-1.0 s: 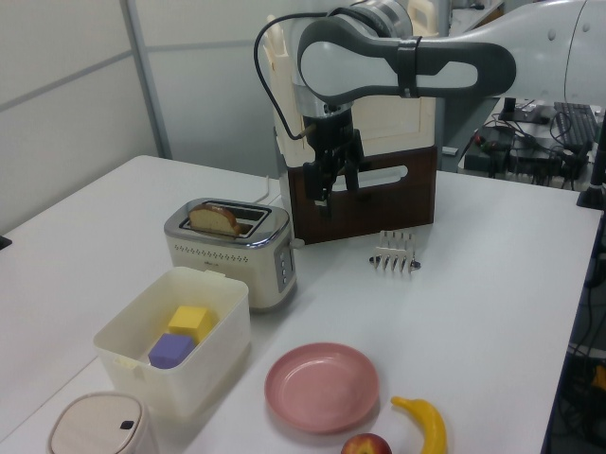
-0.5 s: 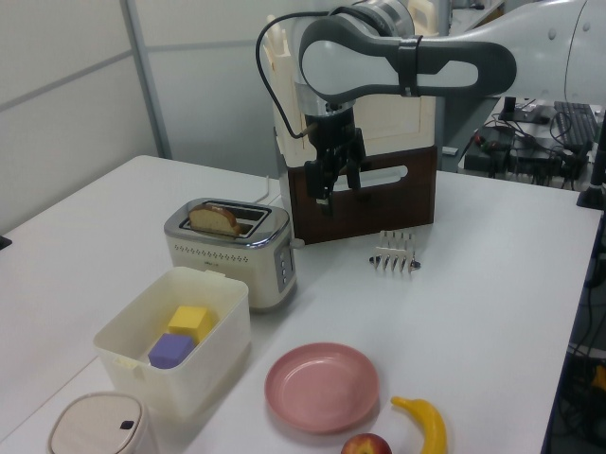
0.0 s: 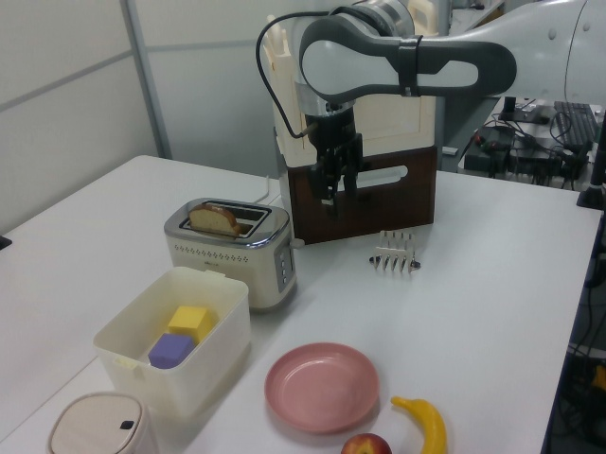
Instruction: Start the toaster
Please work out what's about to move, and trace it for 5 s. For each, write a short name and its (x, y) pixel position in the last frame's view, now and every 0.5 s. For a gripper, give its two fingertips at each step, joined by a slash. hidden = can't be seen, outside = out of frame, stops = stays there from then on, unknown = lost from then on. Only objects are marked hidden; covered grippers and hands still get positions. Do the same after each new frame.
toaster lever: (297, 243) (297, 243) (297, 243) (297, 243) (297, 243) (297, 243) (297, 245) (298, 252) (299, 261) (300, 267) (300, 269)
slice of bread: (214, 224) (214, 224) (214, 224) (214, 224) (214, 224) (214, 224) (214, 225) (216, 232) (218, 239) (219, 243) (219, 244)
gripper: (351, 194)/(332, 213) (343, 207)/(343, 207) (343, 207)/(343, 207) (333, 214)/(333, 214) (322, 206)/(322, 206) (310, 215)/(310, 215) (303, 237)/(302, 237) (302, 249)/(302, 249) (300, 255)/(300, 256) (301, 262)/(301, 262) (301, 262)/(301, 263)

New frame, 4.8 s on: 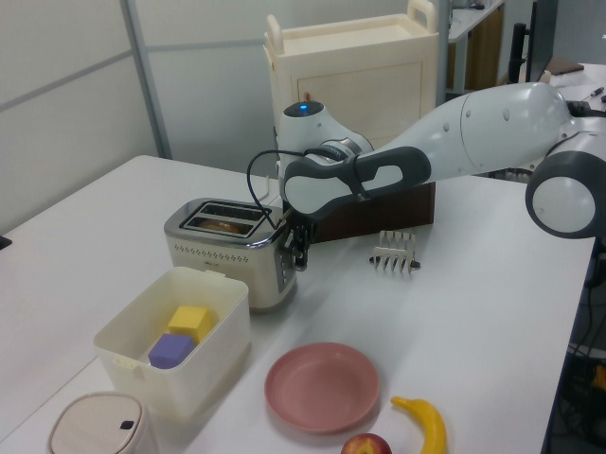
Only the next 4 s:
toaster lever: (300, 269) (300, 269) (300, 268) (299, 259) (298, 249) (297, 244) stops
slice of bread: (219, 244) (219, 244) (219, 243) (217, 237) (216, 229) stops
gripper: (301, 262)/(301, 263) (301, 262)/(301, 263) (301, 262)/(301, 262) (298, 254)/(298, 254) (301, 230)/(301, 230) (310, 219)/(310, 220) (333, 208)/(333, 208) (354, 199)/(351, 203) (364, 182)/(343, 207)

